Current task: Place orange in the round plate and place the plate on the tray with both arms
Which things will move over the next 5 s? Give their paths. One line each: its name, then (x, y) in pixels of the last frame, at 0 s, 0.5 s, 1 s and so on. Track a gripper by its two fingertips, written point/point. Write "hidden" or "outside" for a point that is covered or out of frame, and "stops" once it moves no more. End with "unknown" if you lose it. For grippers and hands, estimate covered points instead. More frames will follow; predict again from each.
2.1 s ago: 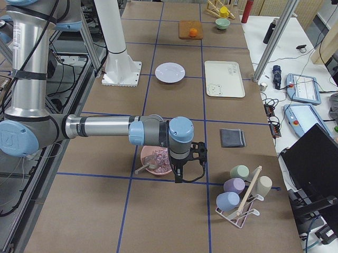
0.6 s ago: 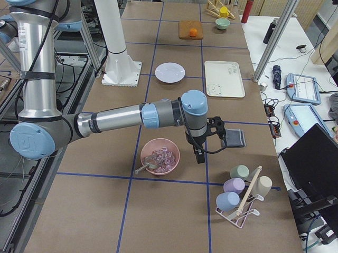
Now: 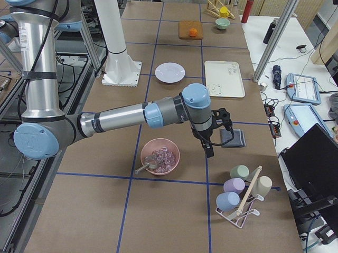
robot's left gripper: outside outside (201, 6)/(198, 9) (198, 20)/(196, 24) (197, 27)/(195, 31) (197, 31)/(194, 36) (196, 34)/(194, 37) (197, 32)/(195, 35) (195, 39)/(195, 43) (180, 55)/(181, 60) (174, 67)/(174, 73)
robot's right gripper: (203, 138)/(210, 155) (205, 132)/(213, 149) (203, 110)/(207, 127) (200, 99)/(199, 114) (198, 99)/(196, 113) (197, 99)/(195, 113) (197, 99)/(195, 113) (197, 98)/(195, 111) (197, 91)/(193, 105) (197, 84)/(191, 98) (194, 79)/(187, 92)

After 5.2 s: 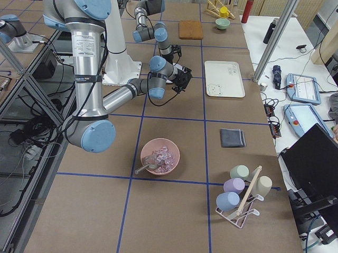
orange: hidden hidden (170, 72) (170, 72) (170, 72) (170, 72) (171, 72) (172, 71) (174, 70) (182, 64) (192, 57)
white round plate: (170, 73) (170, 73) (170, 73) (170, 73) (170, 73) (170, 73) (171, 72) (172, 72) (173, 71) (180, 65) (188, 57)
robot's left gripper: (173, 69)/(173, 75) (172, 66)/(172, 74) (185, 46)/(184, 53) (200, 22)/(200, 29) (203, 2)/(200, 8) outside outside outside outside outside outside
robot's right gripper: (191, 78)/(185, 91) (185, 78)/(179, 90) (178, 78)/(172, 89) (173, 76)/(166, 87) (172, 75)/(165, 86) (170, 75)/(163, 84) (166, 73)/(160, 82) (165, 74)/(160, 81) (165, 75)/(164, 77) (168, 69)/(168, 70) (173, 61)/(173, 62)

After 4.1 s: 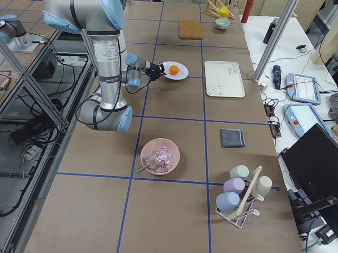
orange: (174, 70) (183, 63) (193, 56) (203, 52) (216, 61) (229, 70) (230, 74) (227, 75) stops
white round plate: (173, 71) (181, 63) (190, 56) (199, 52) (212, 60) (225, 68) (226, 73) (223, 75) stops
robot's right gripper: (166, 75)/(165, 76) (169, 68)/(169, 68) (175, 59)/(175, 60) (191, 54)/(191, 54) (214, 61)/(214, 61) (223, 67)/(222, 68) (215, 70)/(214, 71) (208, 64)/(202, 72) (209, 65)/(202, 74) (213, 85)/(211, 96) (203, 123)/(206, 136)

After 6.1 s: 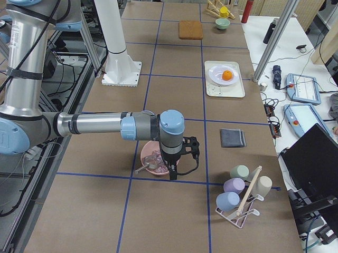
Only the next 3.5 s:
robot's right gripper: (170, 159)/(173, 177) (167, 165)/(168, 183) (168, 163)/(170, 181) (170, 160)/(171, 179) (170, 159)/(172, 177) stops

